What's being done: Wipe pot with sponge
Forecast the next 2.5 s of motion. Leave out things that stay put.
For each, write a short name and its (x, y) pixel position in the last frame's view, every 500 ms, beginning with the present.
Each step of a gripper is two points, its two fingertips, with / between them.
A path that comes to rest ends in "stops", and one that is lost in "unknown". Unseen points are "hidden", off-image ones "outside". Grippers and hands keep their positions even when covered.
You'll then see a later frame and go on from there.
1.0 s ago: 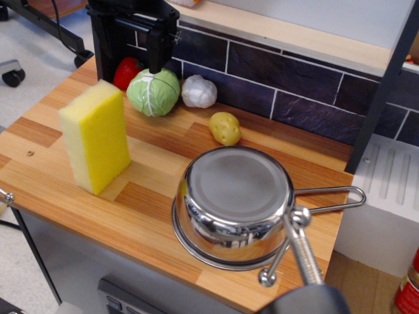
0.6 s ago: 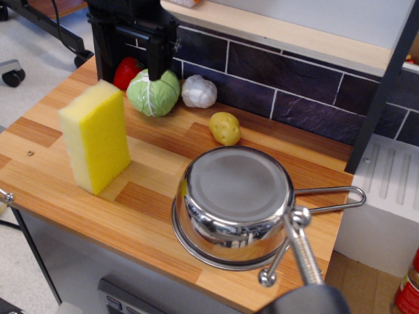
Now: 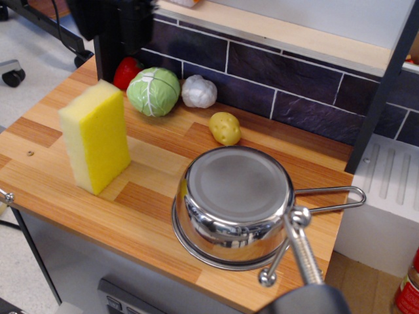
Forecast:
yellow sponge: (96, 137) (96, 137) (96, 138) (111, 126) (136, 107) (156, 92)
black robot gripper: (90, 38)/(133, 52) (53, 70)/(93, 86) (63, 96)/(103, 113) (84, 94)/(122, 110) (112, 73)/(149, 87) (134, 56)/(170, 69)

